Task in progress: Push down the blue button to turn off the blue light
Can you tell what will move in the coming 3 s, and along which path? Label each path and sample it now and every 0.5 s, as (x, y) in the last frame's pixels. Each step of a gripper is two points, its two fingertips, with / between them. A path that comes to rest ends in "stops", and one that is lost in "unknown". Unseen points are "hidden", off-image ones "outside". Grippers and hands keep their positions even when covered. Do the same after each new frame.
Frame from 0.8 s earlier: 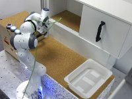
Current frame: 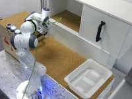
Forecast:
gripper: (46, 34)/(41, 30) (45, 28)/(38, 26) (36, 24)/(28, 23) (25, 22)/(17, 22) (19, 20)/(10, 21) (15, 20)/(8, 22) (13, 21)/(11, 21)

